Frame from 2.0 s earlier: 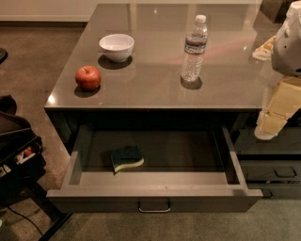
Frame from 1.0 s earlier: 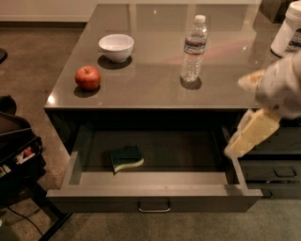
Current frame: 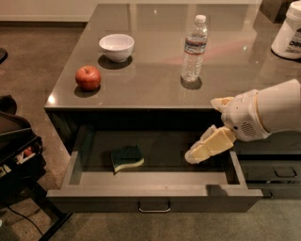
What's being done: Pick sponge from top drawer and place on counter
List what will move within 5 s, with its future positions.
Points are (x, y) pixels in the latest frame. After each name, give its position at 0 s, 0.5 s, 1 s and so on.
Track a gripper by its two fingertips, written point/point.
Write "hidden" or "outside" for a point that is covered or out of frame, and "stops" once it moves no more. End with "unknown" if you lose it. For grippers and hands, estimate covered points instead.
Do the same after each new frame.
robot gripper: (189, 159)/(212, 102) (170, 163)/(196, 113) (152, 168)/(180, 123) (151, 168)/(180, 123) (145, 165)/(179, 119) (145, 163)/(180, 118) (133, 162)/(169, 118) (117, 163)/(151, 119) (112, 167)/(144, 123) (109, 170)/(139, 126) (110, 171)/(138, 128)

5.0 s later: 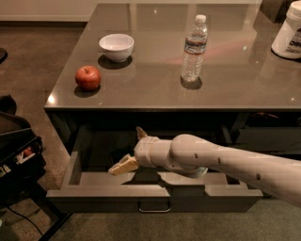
green and yellow sponge: (127, 159) (127, 159) (125, 160) (123, 161) (122, 161) (122, 164) (123, 171) (145, 164) (166, 156) (161, 145) (156, 133)
robot gripper: (110, 171)/(138, 128) (110, 177)/(134, 133) (109, 179)/(130, 139) (109, 177)/(126, 143) (110, 172)/(123, 147) (110, 173)/(120, 151) (113, 179)/(122, 159) (135, 173)/(145, 151) (158, 168)/(168, 143) (154, 156)/(162, 131) (150, 145)/(157, 119)

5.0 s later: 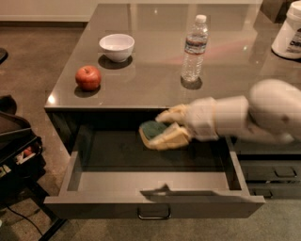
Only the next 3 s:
green and yellow sponge: (156, 133) (141, 111) (126, 89) (117, 76) (123, 80) (122, 78) (123, 76)
robot gripper: (150, 145)/(157, 119) (136, 123)/(141, 97) (123, 101)/(125, 75) (115, 88)/(116, 62) (119, 91)/(121, 69) (118, 90)/(120, 66) (118, 88)/(121, 60)

